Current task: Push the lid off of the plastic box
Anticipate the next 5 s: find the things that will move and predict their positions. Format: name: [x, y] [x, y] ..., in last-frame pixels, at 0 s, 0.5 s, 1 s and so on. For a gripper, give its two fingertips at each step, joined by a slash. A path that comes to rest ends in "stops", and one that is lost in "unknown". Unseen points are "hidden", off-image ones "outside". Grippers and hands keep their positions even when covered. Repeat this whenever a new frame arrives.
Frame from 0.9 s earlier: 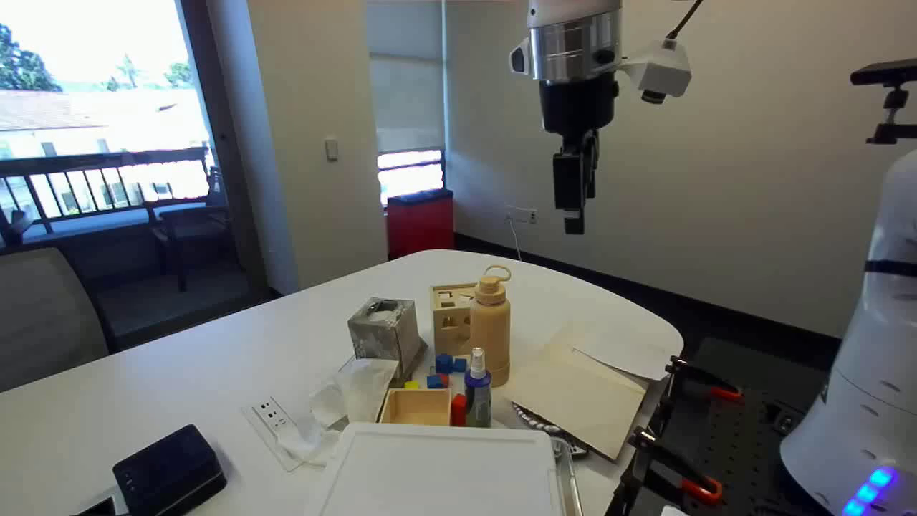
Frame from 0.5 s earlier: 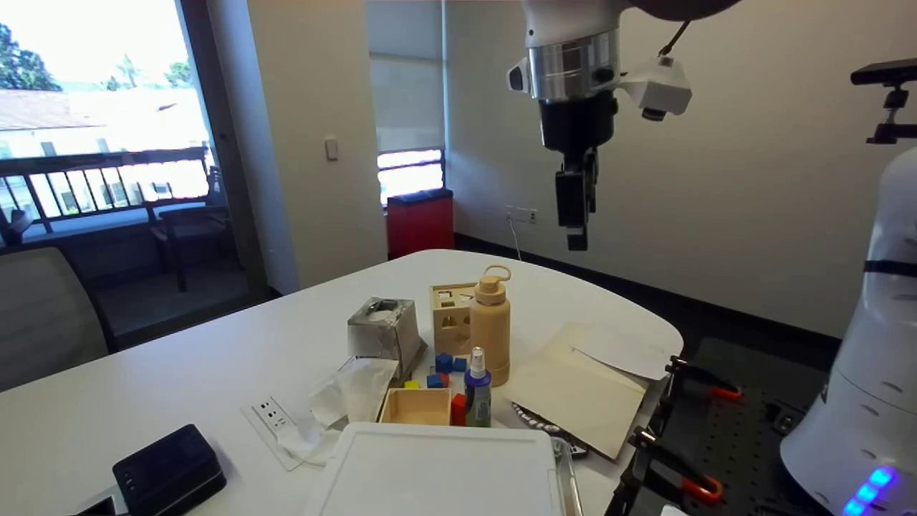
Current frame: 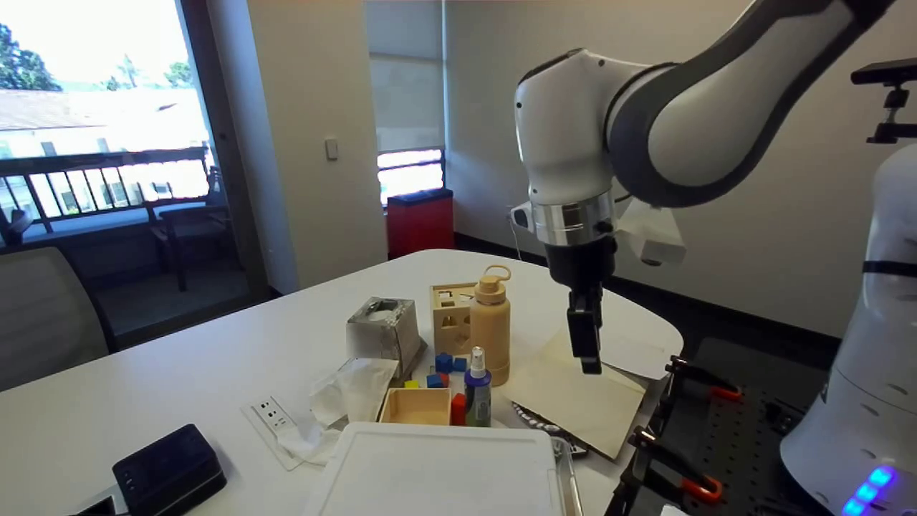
white plastic lid: [436, 484] [436, 484] [436, 484] [435, 484] [434, 484] [429, 484] [423, 484] [420, 484] [415, 483] [406, 483] [390, 481]
gripper: [591, 326]/[590, 369] [603, 414]/[607, 465] [611, 455]/[619, 510] [601, 469]/outside [583, 478]/outside [572, 484]/outside [561, 485]/outside [558, 485]/outside [554, 488]/outside [539, 487]/outside [524, 496]/outside

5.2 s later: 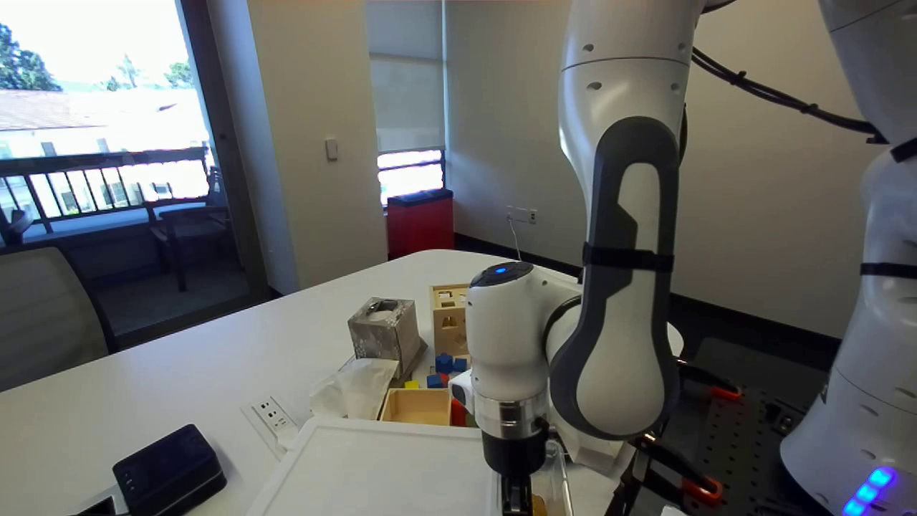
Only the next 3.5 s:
white plastic lid: [383, 480] [369, 479] [355, 477] [345, 477] stops
gripper: [517, 499]/outside [504, 506]/outside [490, 511]/outside [477, 510]/outside [474, 507]/outside [501, 486]/outside [510, 438]/[504, 486] [504, 369]/[497, 411]

